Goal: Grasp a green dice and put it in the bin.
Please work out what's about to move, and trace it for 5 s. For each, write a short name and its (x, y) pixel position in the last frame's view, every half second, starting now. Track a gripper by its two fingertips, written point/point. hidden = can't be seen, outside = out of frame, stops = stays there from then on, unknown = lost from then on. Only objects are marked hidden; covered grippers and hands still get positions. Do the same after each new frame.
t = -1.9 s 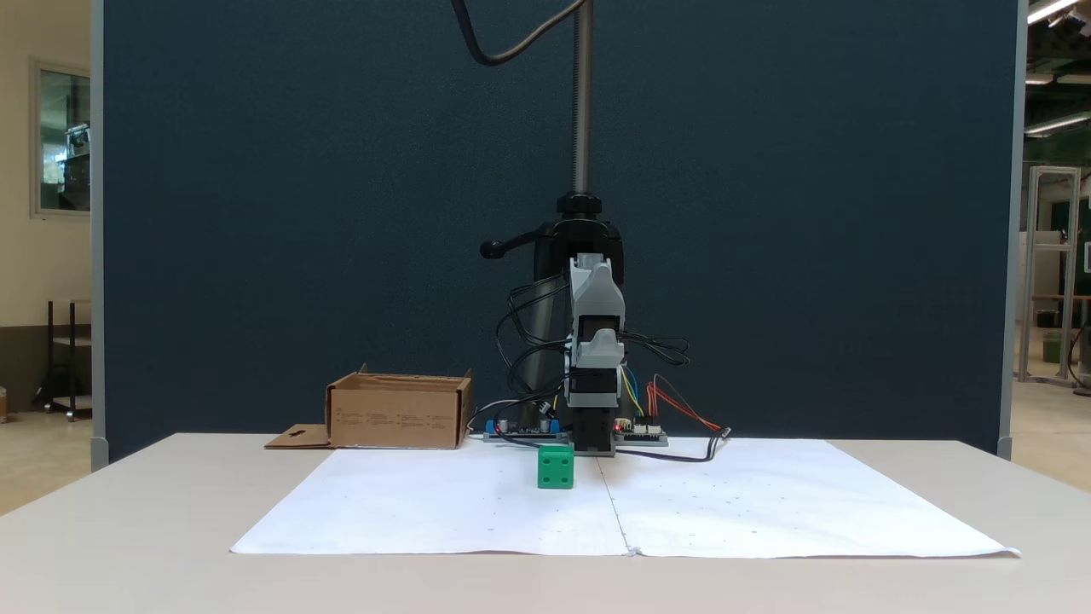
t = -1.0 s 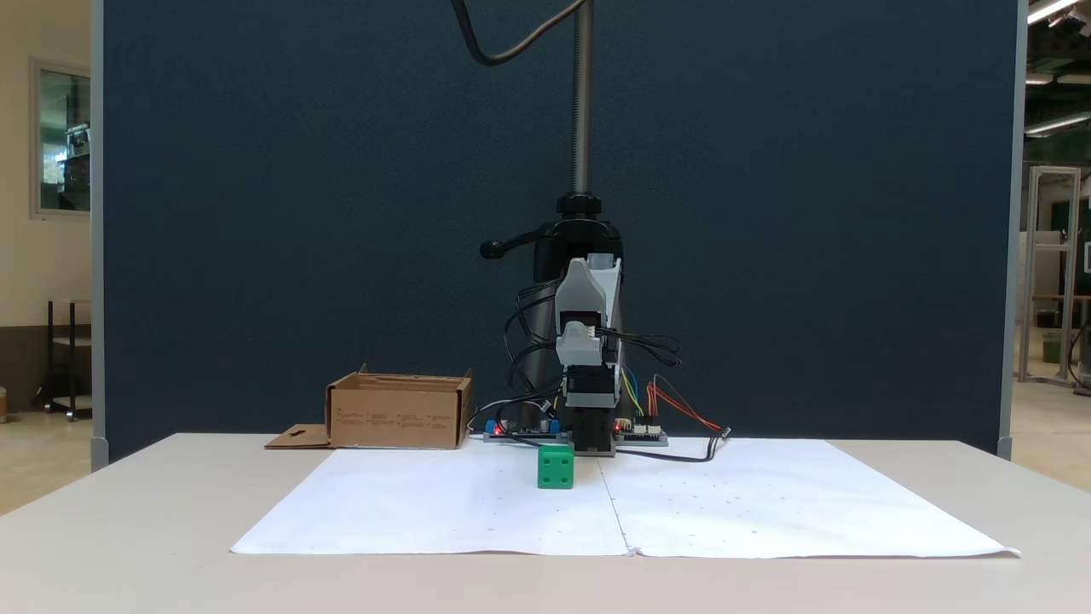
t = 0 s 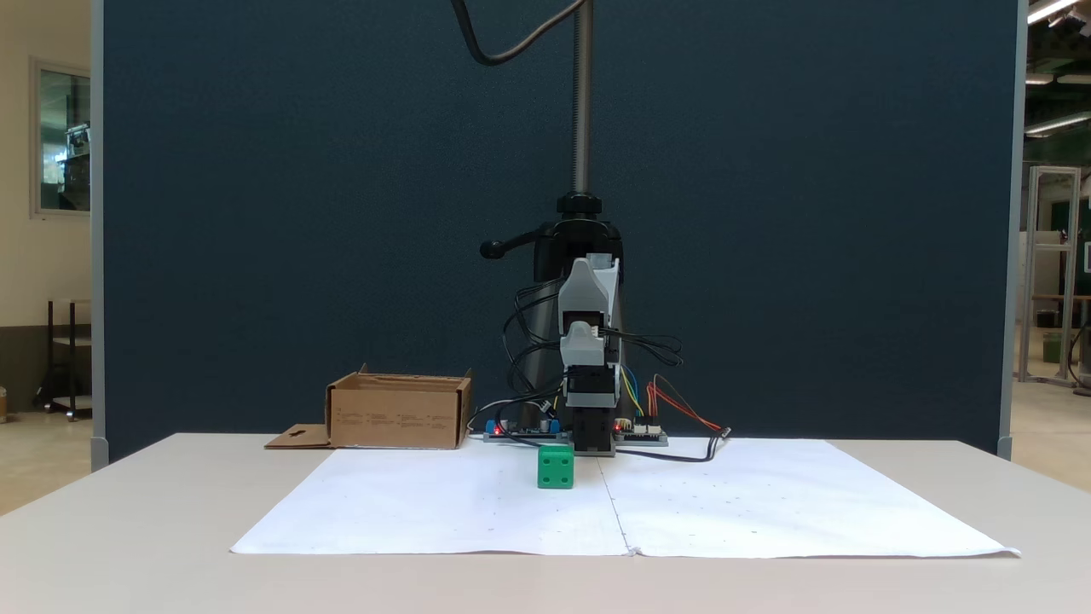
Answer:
robot gripper: (580, 259)/(580, 322) (594, 266)/(594, 332) (602, 302)/(601, 371) (602, 361)/(601, 386) (602, 384)/(600, 383) (592, 390)/(592, 388) (569, 397)/(572, 396) (562, 421)/(565, 419) (561, 433)/(564, 433) (558, 432)/(563, 436) (553, 440)/(560, 446)

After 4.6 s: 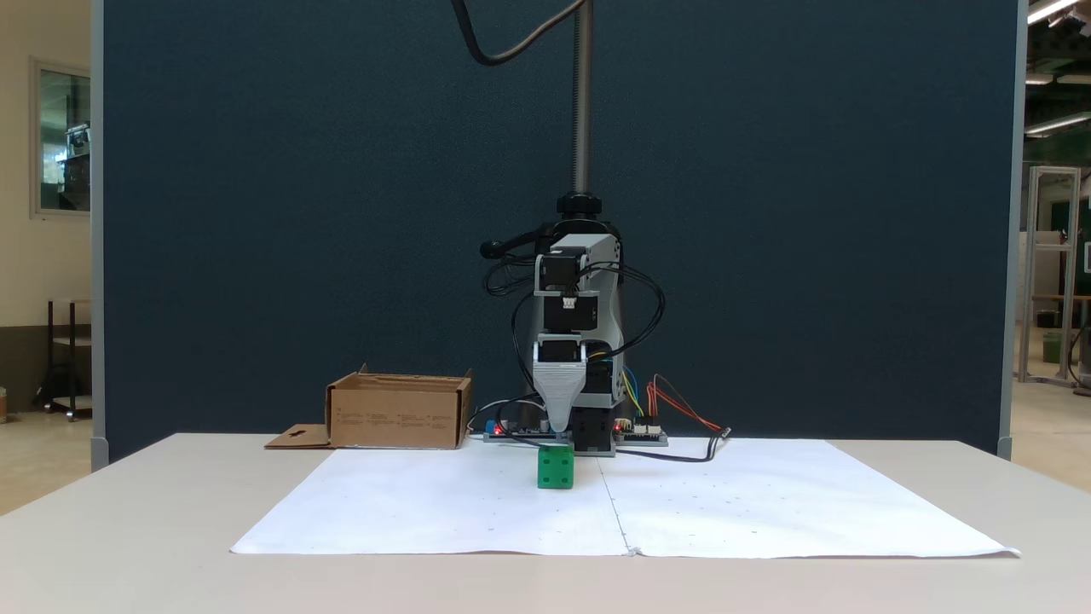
green dice: (556, 467) (556, 467) (556, 467) (556, 467) (556, 467) (556, 467) (556, 466) (513, 397) (450, 353) hidden hidden
robot gripper: (557, 432)/(563, 437) (552, 443)/(559, 449) (547, 454)/(556, 460) (547, 464)/(556, 466) (547, 475)/(556, 472) (547, 486)/(556, 478) (549, 486)/(556, 478) (497, 412)/(517, 404) (428, 360)/(463, 361) (388, 346)/(435, 356) (386, 340)/(438, 359)

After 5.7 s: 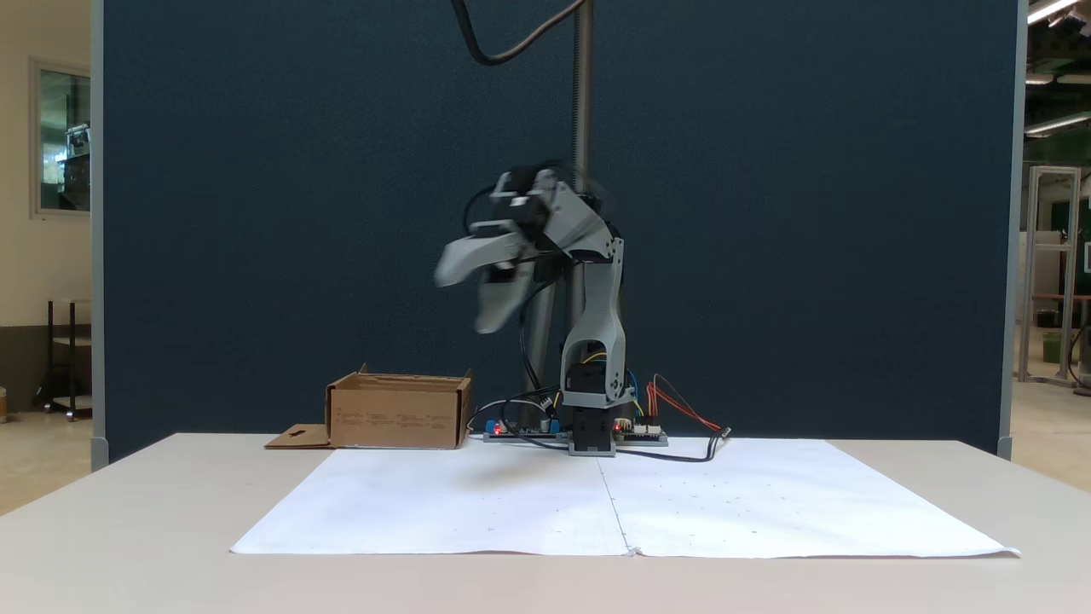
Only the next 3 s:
robot gripper: (438, 281)/(482, 331) (552, 389)/(563, 418) (582, 377)/(586, 435) (597, 380)/(597, 449) (601, 345)/(599, 422) (602, 283)/(603, 352) (602, 263)/(603, 327)

